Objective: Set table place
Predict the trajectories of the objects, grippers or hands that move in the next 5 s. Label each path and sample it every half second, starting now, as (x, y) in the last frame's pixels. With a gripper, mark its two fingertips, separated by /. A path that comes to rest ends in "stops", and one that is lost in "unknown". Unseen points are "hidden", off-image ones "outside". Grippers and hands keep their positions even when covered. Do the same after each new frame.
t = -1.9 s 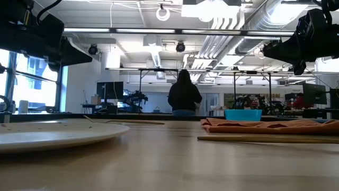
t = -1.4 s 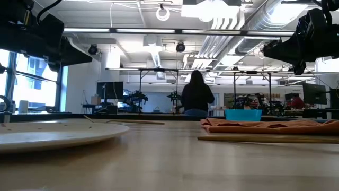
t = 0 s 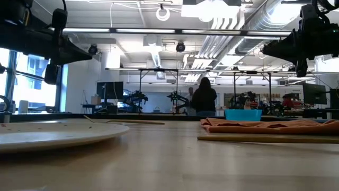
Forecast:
metal fork: (126, 121) (126, 121) (126, 121) (126, 121) (126, 121) (126, 121) (134, 117) (163, 100) (175, 104) (184, 112) (184, 127)
robot's left gripper: (93, 58)/(93, 58) (101, 65)/(101, 65) (132, 75)/(133, 74) (133, 106)/(135, 106) (127, 121)/(127, 122) (124, 126)/(124, 127) (129, 122)/(129, 122) (156, 98)/(156, 98) (174, 103)/(174, 103) (184, 112)/(184, 112) (185, 124)/(184, 125)
robot's right gripper: (263, 52)/(263, 52) (264, 46)/(264, 46) (264, 41)/(264, 41) (265, 33)/(265, 34) (267, 32)/(267, 33) (267, 32)/(266, 33) (267, 32)/(266, 34) (267, 34)/(267, 36) (266, 36)/(267, 37) (264, 41)/(264, 43) (264, 41)/(264, 43)

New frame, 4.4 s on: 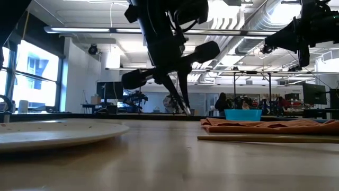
metal fork: (184, 108) (183, 127) (186, 127) (186, 127) (186, 127) (188, 127) (183, 127) (183, 127) (181, 127) (176, 126) (174, 126)
robot's left gripper: (185, 109)/(185, 109) (182, 125)/(182, 125) (189, 122)/(183, 125) (157, 79)/(157, 79) (155, 121)/(155, 121) (174, 125)/(174, 125) (172, 124)/(172, 124) (191, 108)/(191, 108) (197, 124)/(197, 124) (182, 127)/(182, 127) (168, 111)/(168, 111)

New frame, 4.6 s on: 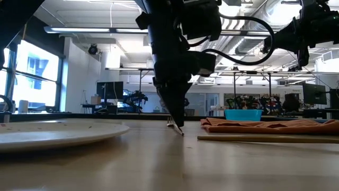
white plate: (40, 135) (40, 135) (40, 135) (40, 135) (40, 135) (40, 135) (48, 135) (62, 135) (76, 135) (81, 132) (83, 128)
robot's left gripper: (179, 127)/(179, 127) (165, 107)/(165, 107) (158, 111)/(158, 111) (144, 91)/(144, 91) (85, 87)/(88, 84) (37, 120)/(43, 110) (35, 135)/(40, 128) (51, 133)/(51, 132) (68, 130)/(68, 130) (78, 122)/(78, 122) (66, 105)/(66, 105)
robot's right gripper: (264, 41)/(264, 43) (264, 41)/(264, 42) (264, 40)/(264, 42) (264, 40)/(264, 41) (264, 38)/(264, 39) (264, 38)/(264, 40) (264, 39)/(264, 40) (264, 40)/(264, 41) (261, 44)/(261, 44) (248, 47)/(248, 47) (247, 12)/(247, 12)

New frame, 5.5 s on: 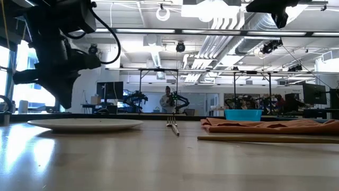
metal fork: (173, 126) (173, 126) (173, 126) (173, 126) (177, 127) (177, 127) (177, 127) (177, 127) (177, 127) (182, 118) (176, 112)
white plate: (86, 125) (86, 125) (94, 125) (113, 125) (129, 125) stops
robot's left gripper: (67, 108)/(68, 108) (24, 112)/(24, 112) (24, 130)/(24, 130) (50, 126)/(50, 126) (51, 119)/(51, 119) (89, 87)/(89, 87) (80, 81)/(80, 81) stops
robot's right gripper: (247, 9)/(247, 9) (247, 10)/(247, 10) (246, 9)/(246, 10) (246, 9)/(247, 10) (247, 11)/(247, 11) (212, 72)/(212, 72) (173, 103)/(173, 103) (172, 109)/(172, 109) (173, 117)/(173, 117) (173, 123)/(173, 123) (182, 126)/(182, 126)

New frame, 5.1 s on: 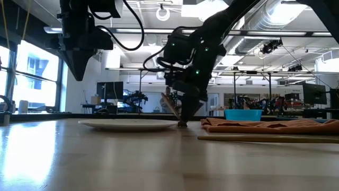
metal fork: (174, 111) (193, 124) (198, 126) (198, 127) (199, 127) (201, 127) (200, 127) (198, 126) (198, 126) (194, 126) (199, 126)
robot's left gripper: (79, 80)/(79, 80) (79, 80)/(79, 80) (82, 81)/(82, 81) (84, 81)/(84, 81) (84, 81)/(84, 81) stops
robot's right gripper: (184, 125)/(184, 125) (190, 123)/(190, 123) (186, 108)/(186, 108) (210, 126)/(210, 126) (199, 124)/(199, 124) (201, 119)/(201, 119) (204, 125)/(204, 125) (196, 123)/(196, 123) (198, 124)/(198, 124) (195, 126)/(195, 126) (204, 104)/(204, 104)

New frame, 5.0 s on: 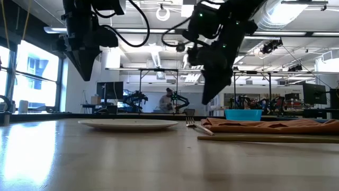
blue plastic container: (243, 116) (243, 116) (243, 116) (243, 115) (233, 94) (225, 78) (221, 72) (217, 69) (213, 65) (190, 67) (162, 75)
robot's left gripper: (87, 81)/(87, 81) (90, 80)/(90, 80) (95, 80)/(95, 80) (95, 80)/(95, 80) (103, 79)/(103, 79) (174, 16)/(173, 14) (202, 43)/(197, 47) (205, 60)/(201, 65) (198, 68)/(198, 68) (183, 73)/(183, 73) (148, 78)/(148, 78)
robot's right gripper: (204, 104)/(204, 104) (243, 90)/(246, 90) (246, 105)/(252, 104) (250, 122)/(253, 122) (235, 96)/(235, 96) (231, 84)/(231, 84) (228, 81)/(228, 81) (221, 77)/(221, 77) (217, 75)/(217, 75) (217, 43)/(218, 47) (240, 6)/(243, 11)

